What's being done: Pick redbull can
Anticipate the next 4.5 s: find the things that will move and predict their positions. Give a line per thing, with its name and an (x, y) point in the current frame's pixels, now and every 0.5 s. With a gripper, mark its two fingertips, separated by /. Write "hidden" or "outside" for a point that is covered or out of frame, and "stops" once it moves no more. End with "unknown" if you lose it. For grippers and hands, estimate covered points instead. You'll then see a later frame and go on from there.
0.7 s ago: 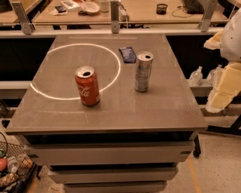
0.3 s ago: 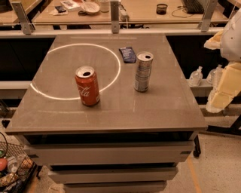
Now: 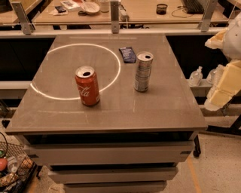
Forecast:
robot gripper: (209, 107)/(207, 44) (194, 95)/(201, 47) (170, 83)/(180, 46) (158, 78)/(170, 45) (150, 77)/(166, 48) (146, 79)/(165, 52) (142, 82)/(161, 57) (137, 84)/(155, 60) (133, 83)/(148, 64) (131, 80)/(142, 68)

